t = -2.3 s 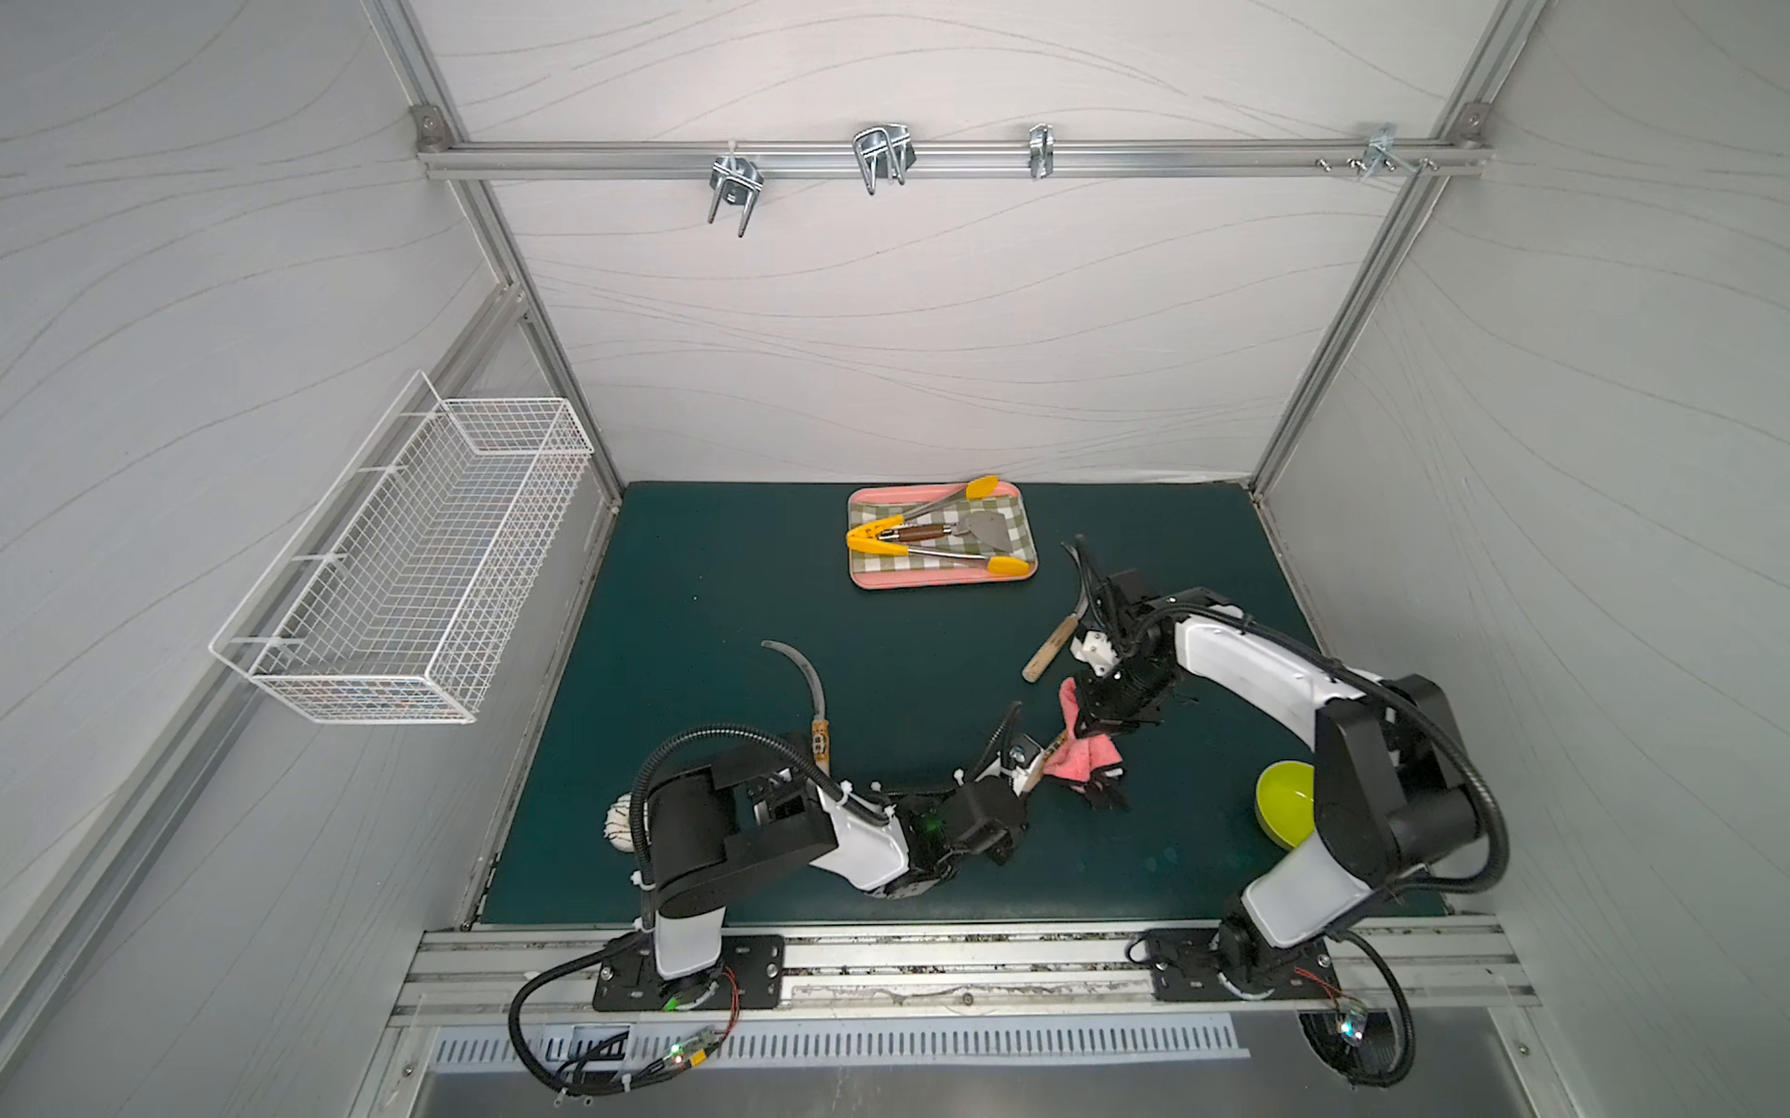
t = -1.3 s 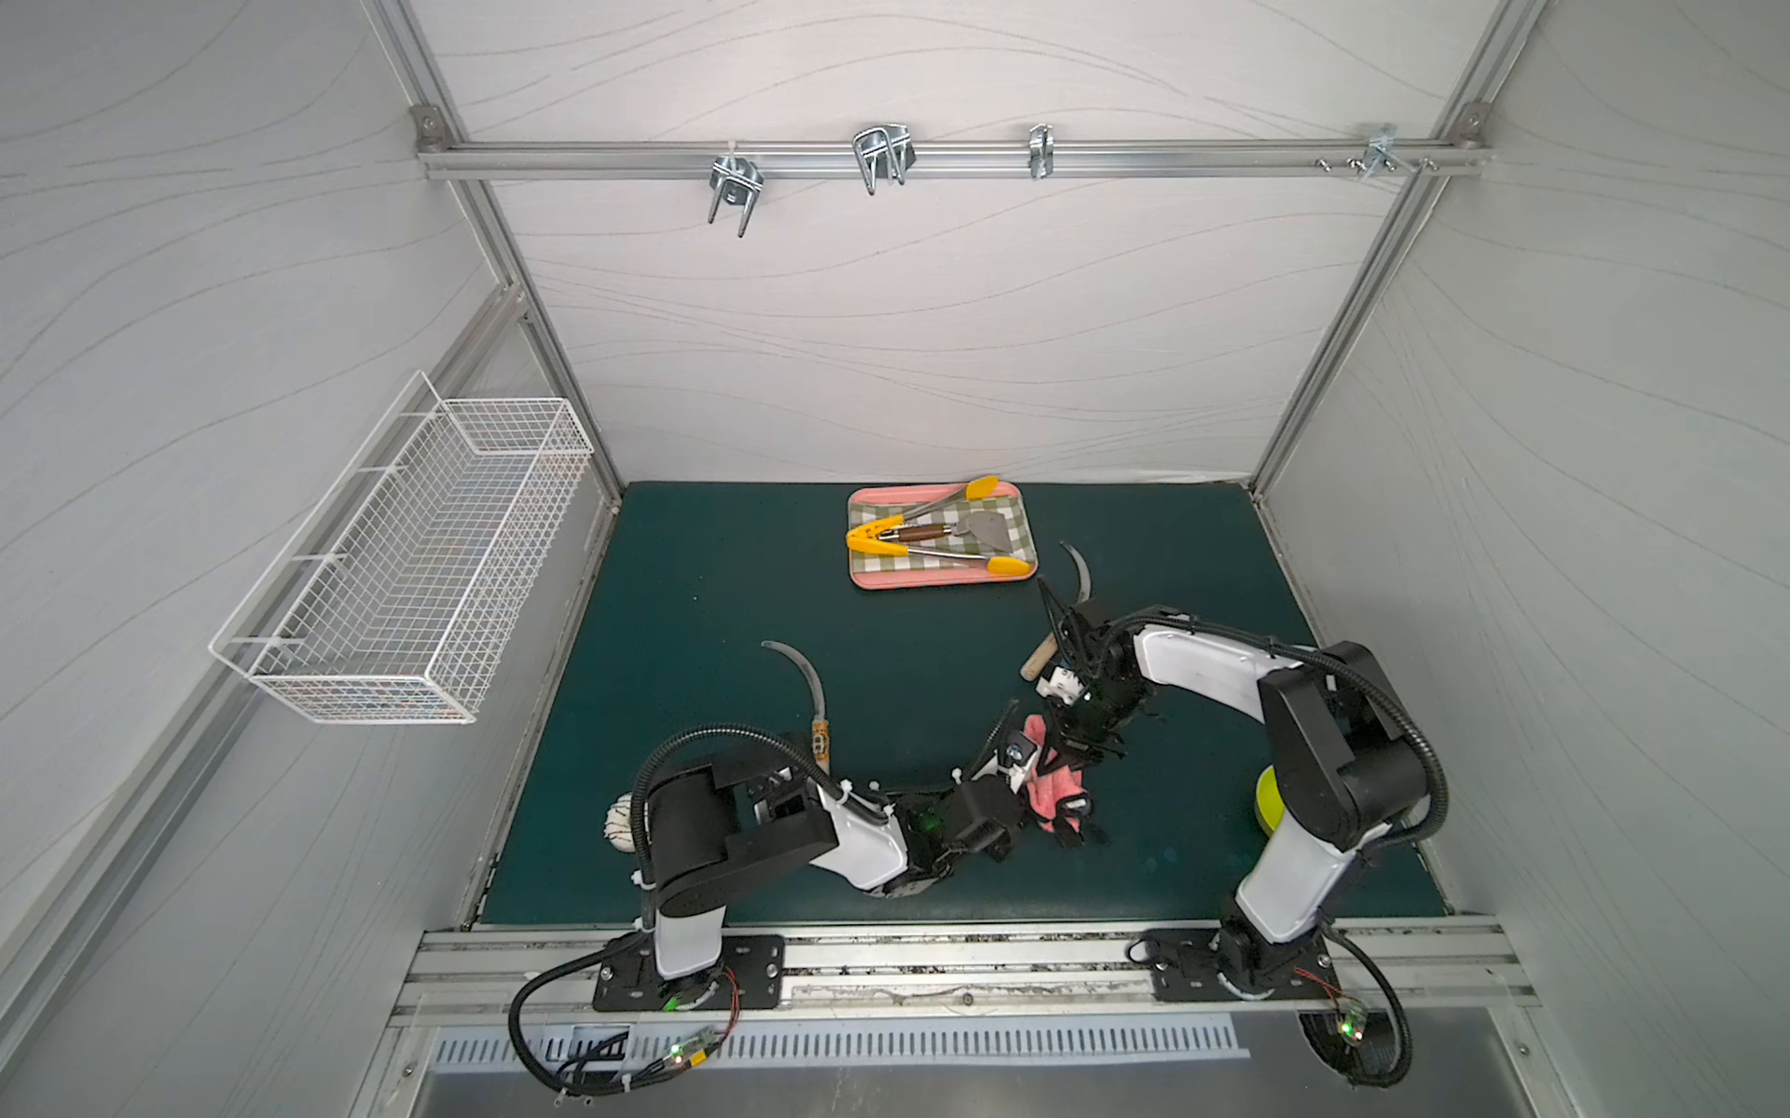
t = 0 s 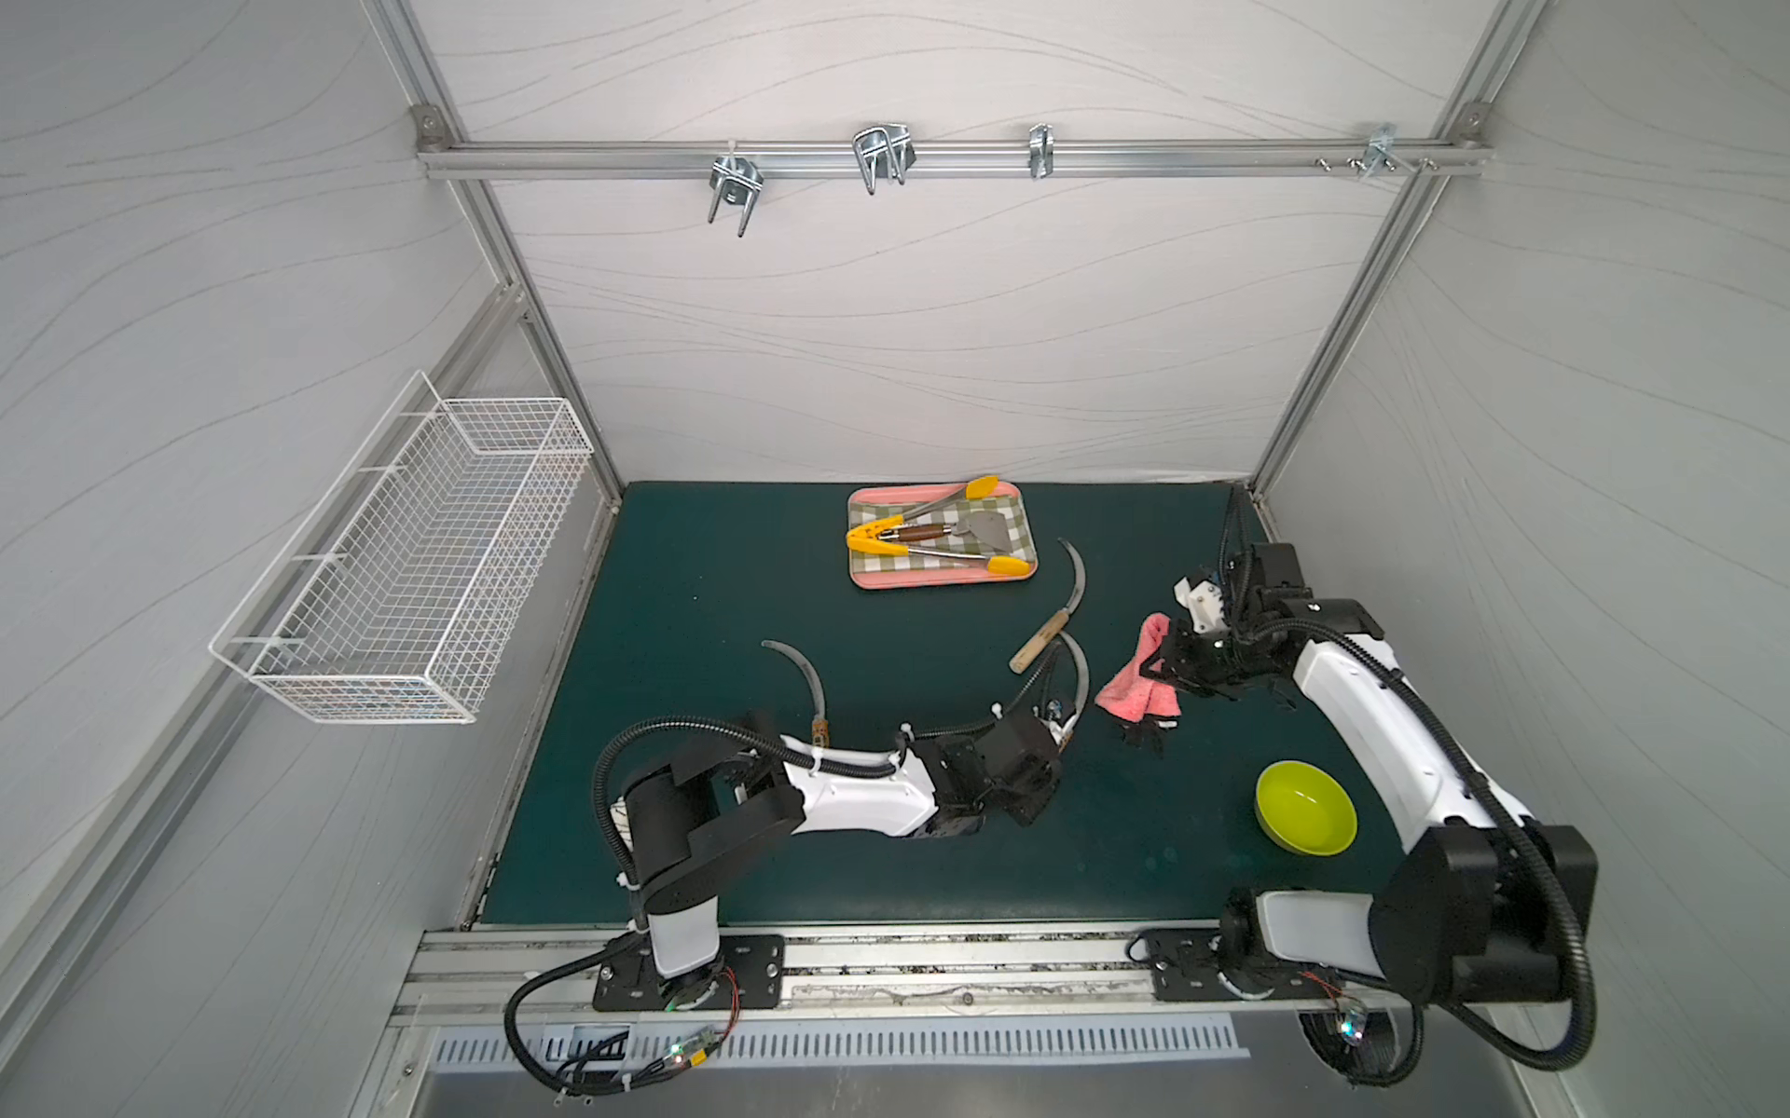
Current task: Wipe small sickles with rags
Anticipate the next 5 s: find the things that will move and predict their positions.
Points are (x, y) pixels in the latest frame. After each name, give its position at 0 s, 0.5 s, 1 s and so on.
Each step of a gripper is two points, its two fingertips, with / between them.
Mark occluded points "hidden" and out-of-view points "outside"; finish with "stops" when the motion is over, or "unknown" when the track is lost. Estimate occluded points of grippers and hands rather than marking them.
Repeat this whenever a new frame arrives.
pink rag: (1138, 682) (1141, 679) (1141, 685) (1138, 674) (1141, 685) (1141, 693) (1138, 693) (1118, 699) (1098, 705) (1082, 709) (1082, 704)
left gripper: (1049, 729)/(1063, 738) (1049, 729)/(1068, 741) (1057, 718)/(1074, 729) (1043, 735)/(1057, 746) (1052, 721)/(1066, 732) (1043, 718)/(1060, 732) (1038, 721)/(1055, 735) (1042, 737)/(1057, 750) (1046, 753)/(1060, 765) (1048, 767)/(1062, 778) (1045, 770)/(1059, 781)
right gripper: (1141, 665)/(1144, 676) (1144, 662)/(1147, 674) (1144, 668)/(1147, 679) (1138, 657)/(1141, 668) (1144, 668)/(1147, 679) (1144, 676)/(1147, 688) (1141, 676)/(1144, 688) (1118, 682)/(1124, 692) (1095, 688)/(1104, 696) (1077, 692)/(1088, 698) (1079, 685)/(1086, 695)

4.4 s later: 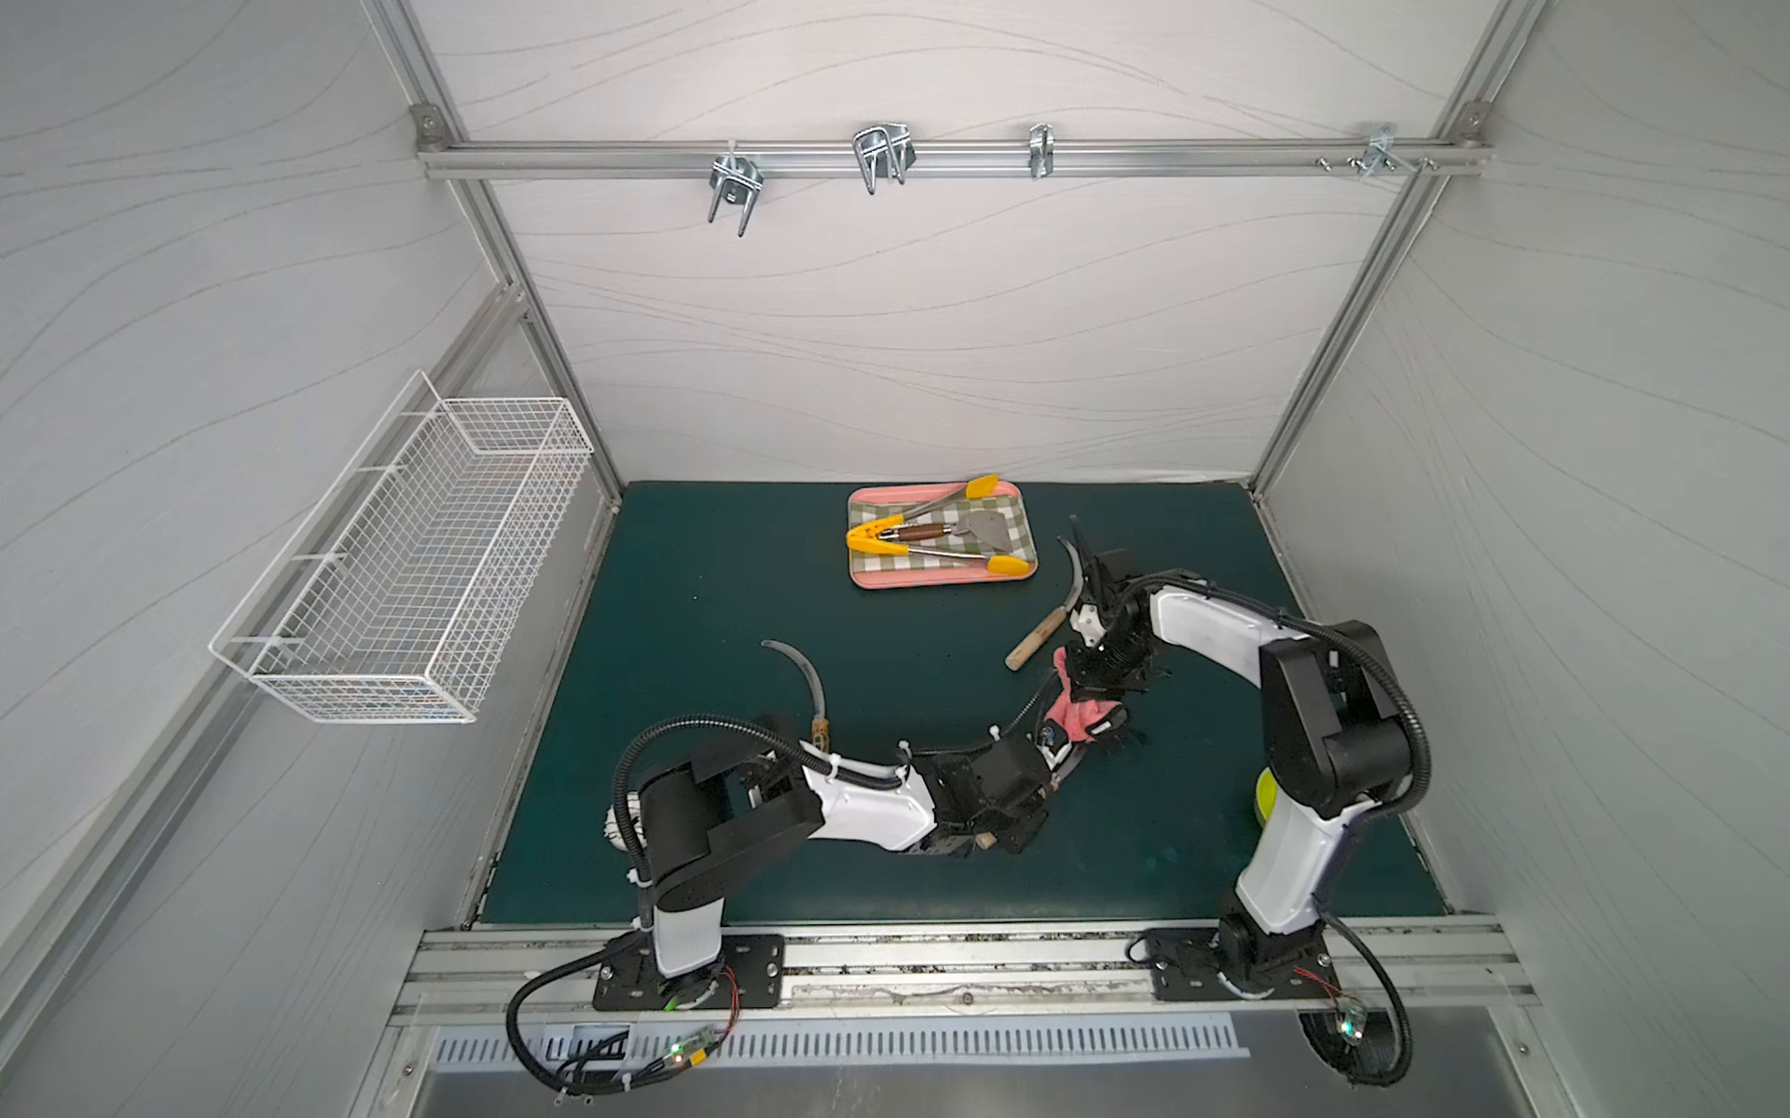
pink rag: (1082, 710) (1082, 705) (1081, 706) (1077, 717) (1073, 728) (1079, 719) (1078, 664) (1083, 701) (1087, 742) (1106, 718) (1125, 702)
right gripper: (1077, 693)/(1088, 699) (1079, 686)/(1086, 695) (1077, 688)/(1083, 698) (1069, 702)/(1077, 711) (1062, 716)/(1072, 724) (1065, 705)/(1076, 713) (1075, 647)/(1086, 656) (1078, 684)/(1089, 692) (1081, 727)/(1091, 737) (1104, 703)/(1109, 714) (1125, 685)/(1128, 696)

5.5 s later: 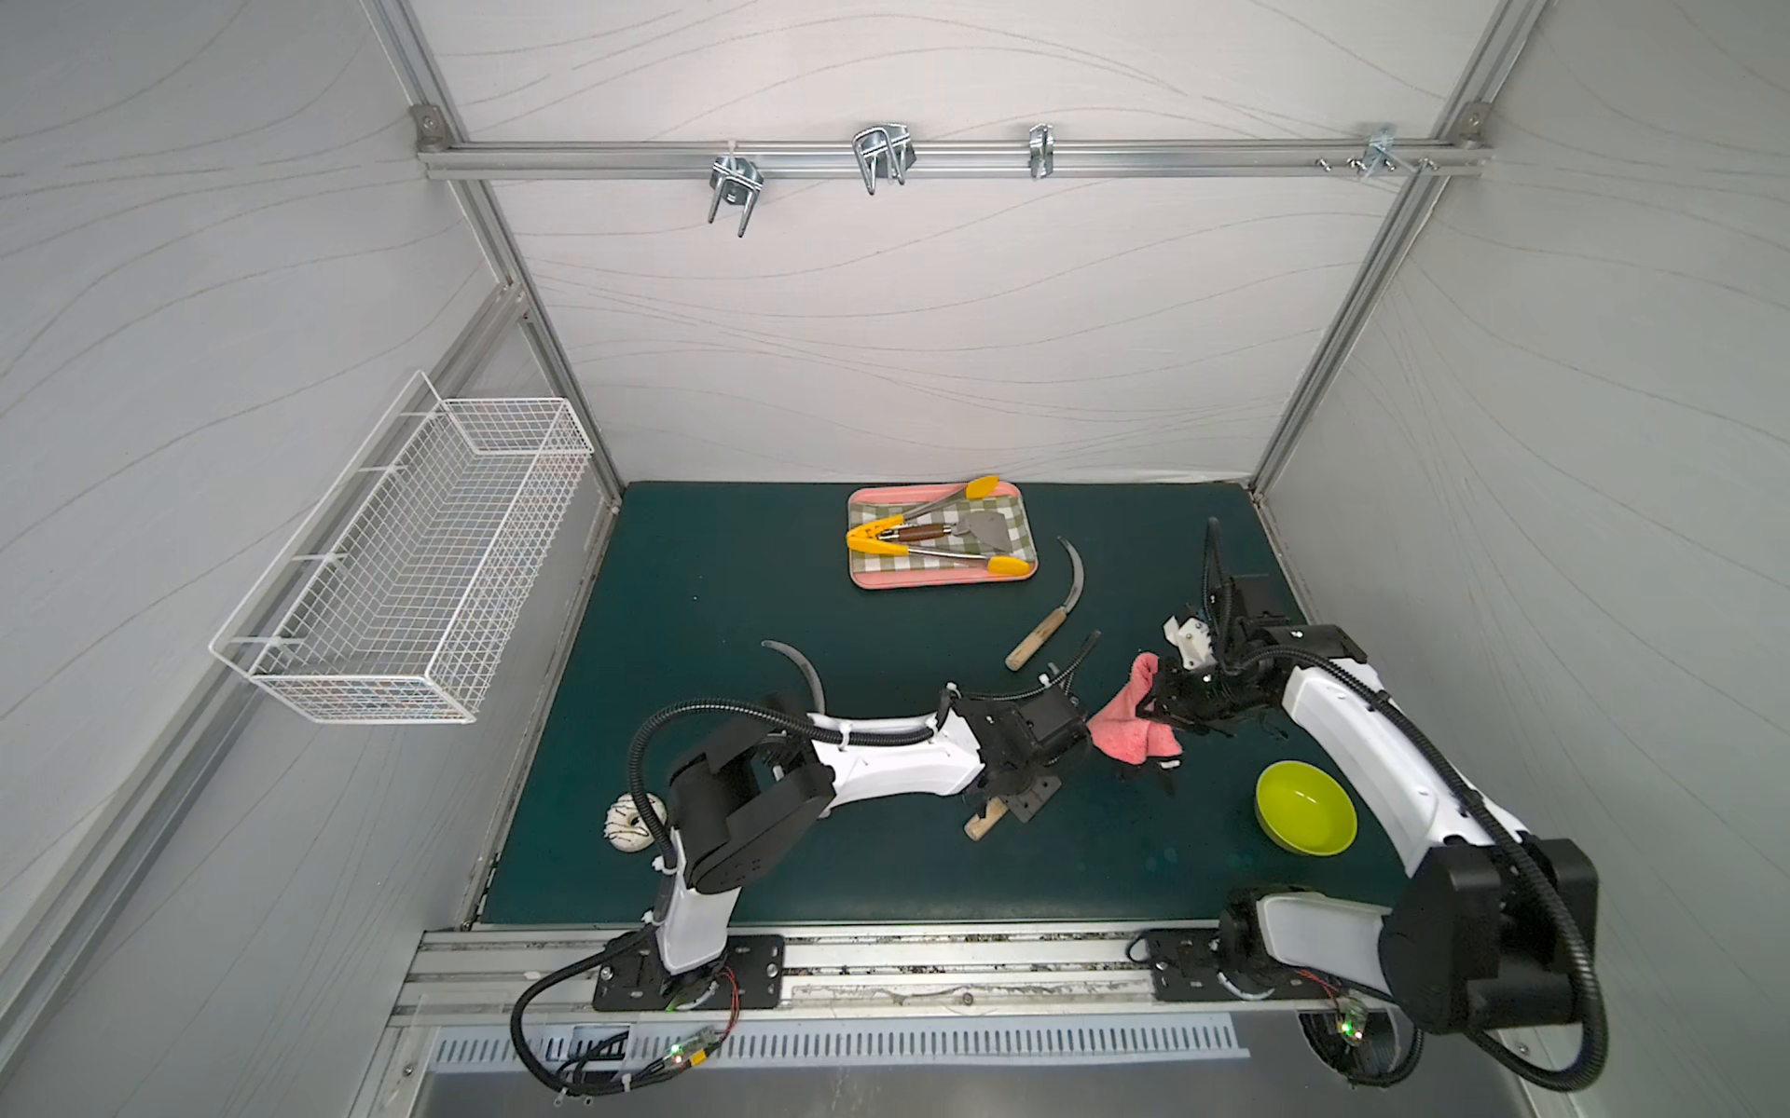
pink rag: (1136, 721) (1133, 719) (1132, 724) (1128, 719) (1115, 685) (1085, 648) (1061, 648) (1061, 643) (1078, 633) (1065, 623) (1035, 661)
small sickle with wooden handle: (1035, 769) (1035, 768) (1036, 760) (1044, 736) (1032, 684) (1038, 651) (1042, 637) (1038, 630) (1030, 627) stops
left gripper: (1041, 743)/(1066, 763) (1040, 743)/(1066, 763) (1037, 741)/(1064, 761) (1030, 736)/(1055, 755) (1033, 679)/(1039, 697) (1049, 648)/(1046, 662) (1053, 632)/(1050, 648) (1050, 624)/(1047, 640) (1041, 622)/(1039, 636) (1034, 618)/(1031, 632) (1030, 613)/(1027, 627)
right gripper: (1136, 704)/(1138, 716) (1136, 702)/(1138, 713) (1136, 707)/(1138, 718) (1134, 703)/(1136, 714) (1119, 670)/(1122, 681) (1080, 637)/(1082, 648) (1060, 639)/(1062, 650) (1061, 633)/(1063, 644) (1078, 621)/(1078, 632) (1053, 611)/(1053, 622) (1016, 654)/(1018, 665)

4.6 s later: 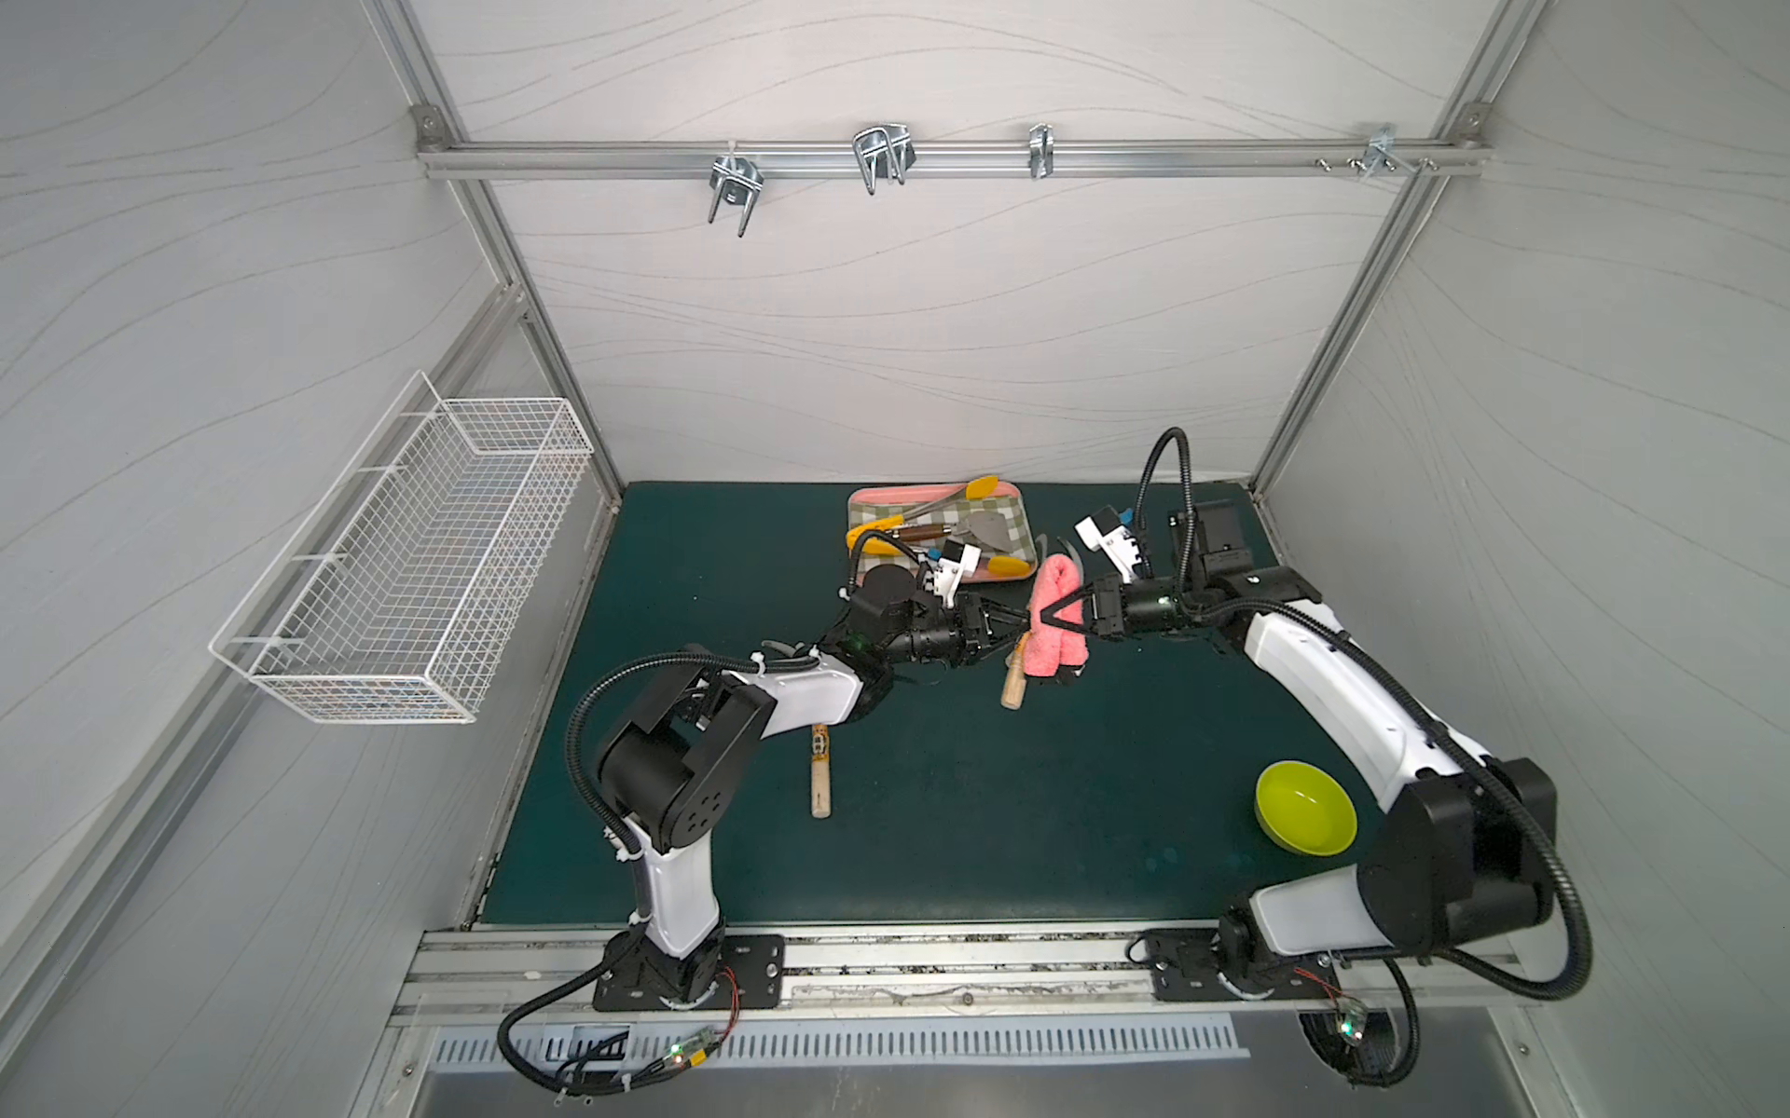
pink rag: (1057, 620) (1029, 671) (1082, 671) (1059, 634) (1026, 664) (1025, 691) (1046, 715) (1067, 739) stops
small sickle with wooden handle: (1026, 623) (1024, 615) (1021, 595) (1012, 616) (1012, 611) (1006, 612) (996, 617) (986, 622) (984, 632) (984, 643) (984, 654)
left gripper: (1032, 618)/(1029, 632) (1029, 612)/(1026, 626) (1035, 584)/(1032, 598) (1024, 607)/(1021, 621) (1024, 603)/(1021, 617) (1017, 605)/(1014, 618) (1006, 611)/(1002, 624) (995, 616)/(990, 630) (993, 626)/(987, 640) (993, 636)/(987, 651) (993, 646)/(987, 662)
right gripper: (1041, 609)/(1041, 620) (1010, 665)/(1012, 676) (1080, 657)/(1080, 668) (1054, 623)/(1054, 634) (1010, 657)/(1013, 668) (1007, 682)/(1011, 692) (1030, 701)/(1037, 709) (1053, 720)/(1063, 726) (1045, 697)/(1057, 706) (1030, 663)/(1043, 677) (1015, 629)/(1029, 648)

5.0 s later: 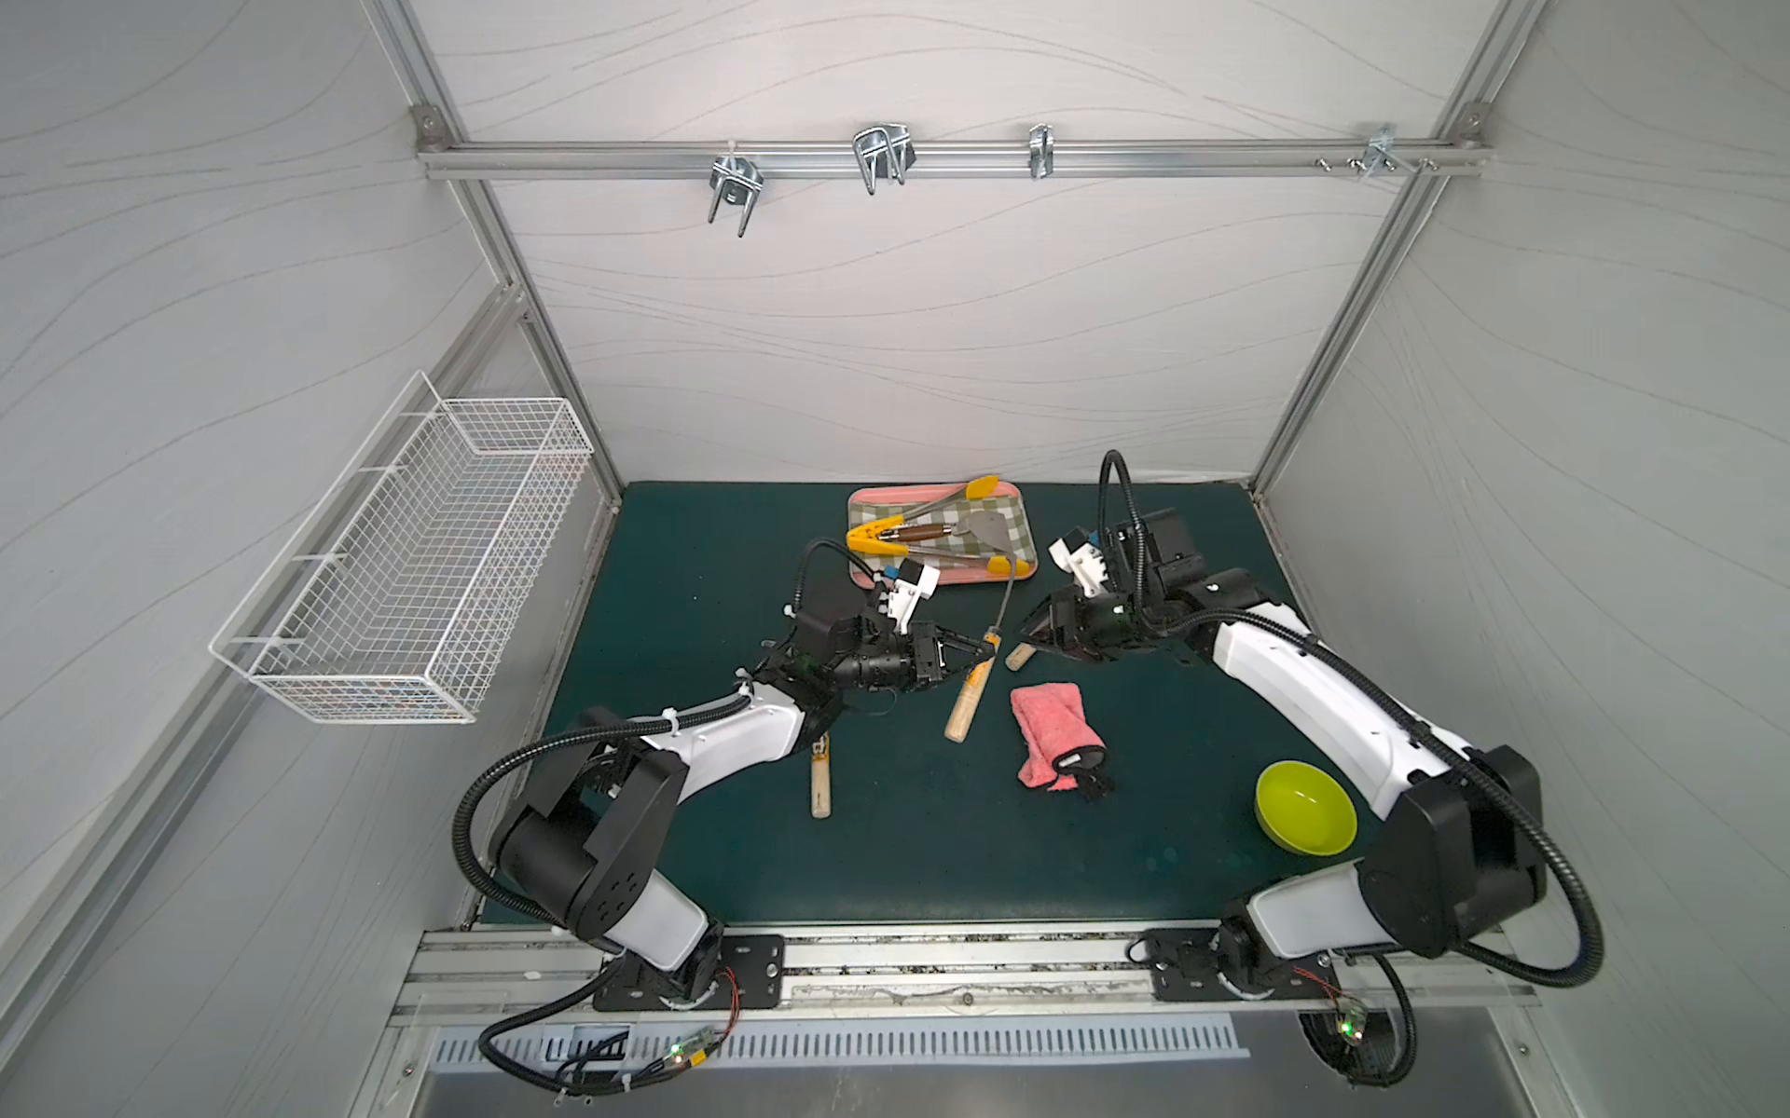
small sickle with wooden handle: (984, 654) (989, 661) (992, 662) (992, 654) (990, 637) (993, 637) (980, 636) (953, 636) stops
left gripper: (993, 646)/(987, 662) (1000, 653)/(994, 669) (1001, 654)/(996, 671) (1005, 655)/(999, 676) (1007, 665)/(1001, 690) (1006, 667)/(1000, 692) (995, 666)/(989, 688) (976, 669)/(970, 683) (972, 674)/(967, 688) stops
right gripper: (1015, 629)/(1029, 648) (987, 638)/(1004, 660) (984, 640)/(998, 662) (985, 633)/(998, 648) (987, 612)/(996, 623) (988, 612)/(997, 624) (1008, 624)/(1019, 640) (1045, 658)/(1063, 678) (1054, 704)/(1078, 721) (1050, 737)/(1076, 745) (1028, 747)/(1044, 753)

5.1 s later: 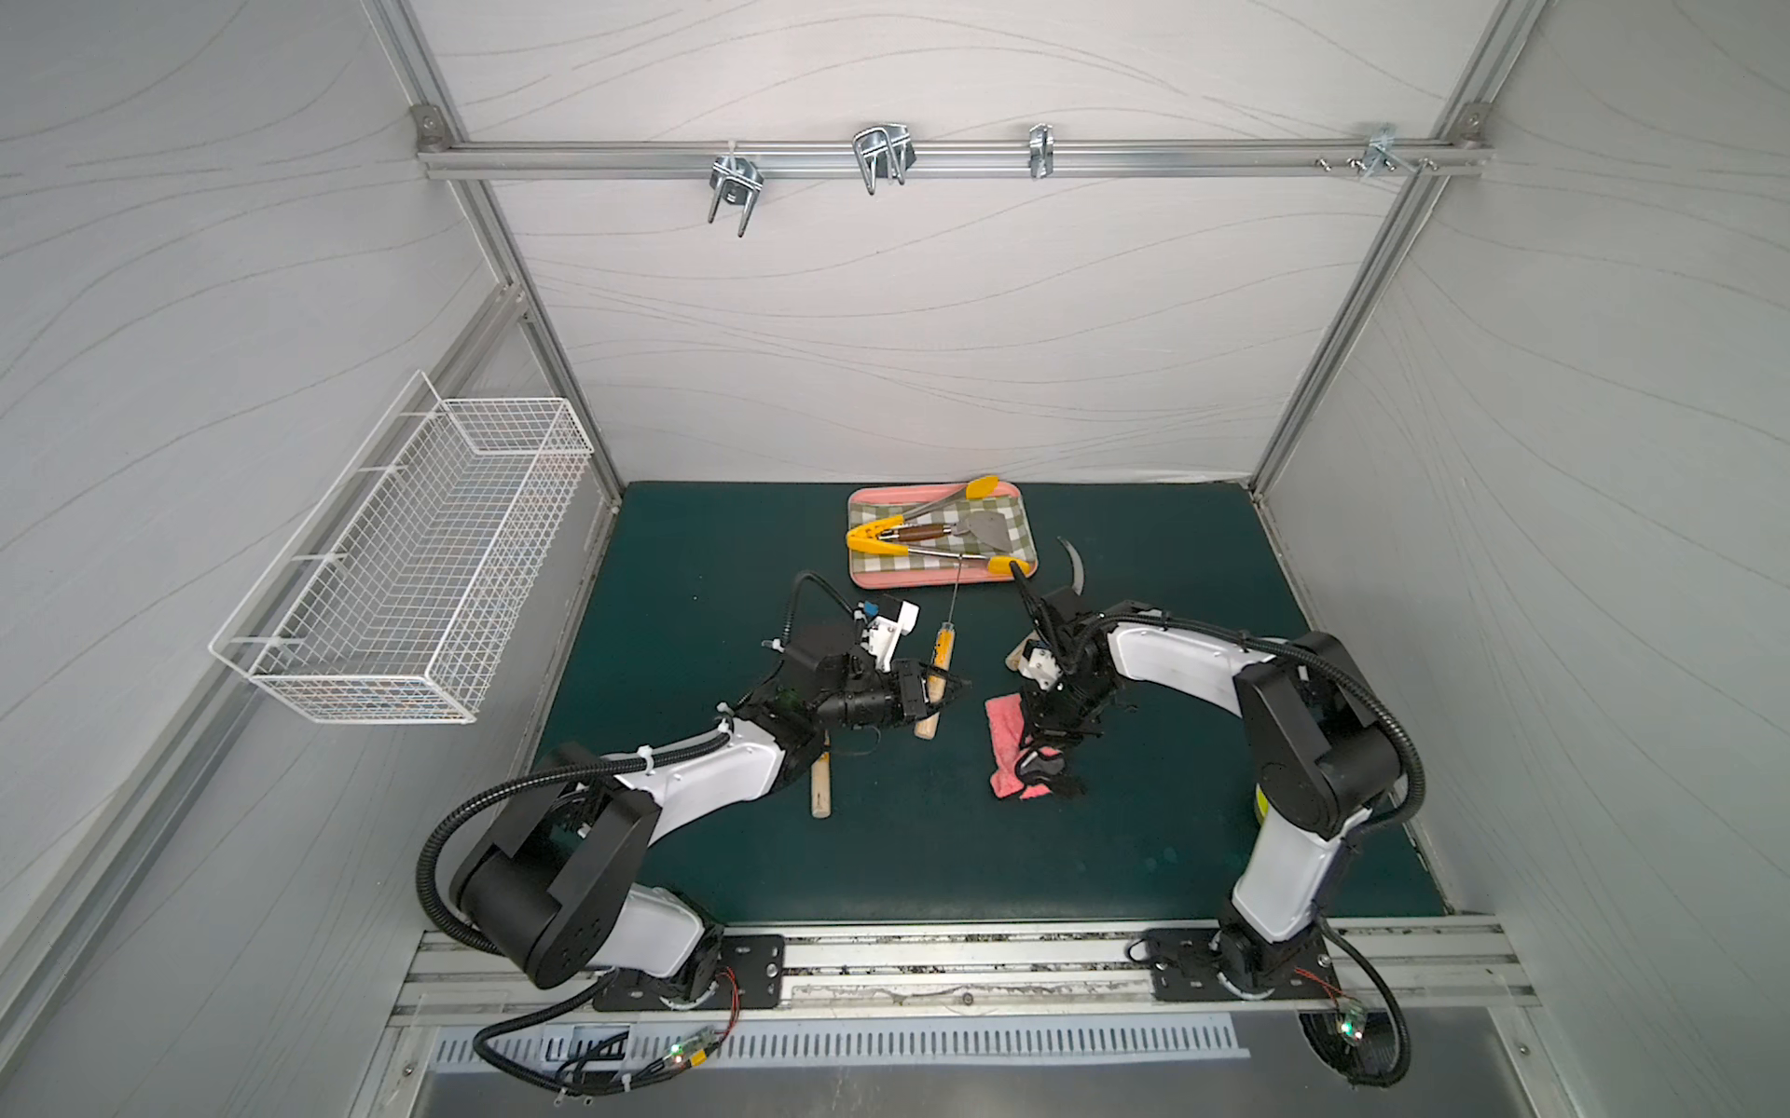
pink rag: (1024, 749) (1029, 686) (1034, 623) (1018, 615) (1021, 611) (1039, 601) (1040, 581) (1020, 576) (1038, 593) (1067, 592) (1046, 559)
small sickle with wooden handle: (945, 648) (964, 665) (982, 682) (984, 685) (989, 674) (991, 672) (993, 671) (994, 669) (1002, 670) (1010, 667) (993, 671)
left gripper: (962, 682)/(957, 696) (980, 700)/(975, 714) (999, 719)/(993, 733) (1006, 719)/(1003, 733) (1015, 710)/(1012, 723) (1019, 709)/(1017, 720) (1023, 708)/(1020, 719) (1026, 705)/(1024, 717) (1033, 707)/(1030, 717) (1040, 705)/(1037, 715) (1024, 707)/(1021, 718)
right gripper: (1024, 749)/(1038, 755) (1028, 681)/(1039, 688) (1032, 613)/(1040, 621) (1015, 601)/(1021, 612) (1006, 605)/(1012, 617) (1025, 600)/(1029, 611) (1032, 578)/(1035, 589) (1010, 575)/(1014, 586) (1025, 596)/(1027, 607) (1056, 599)/(1059, 610) (1038, 563)/(1040, 574)

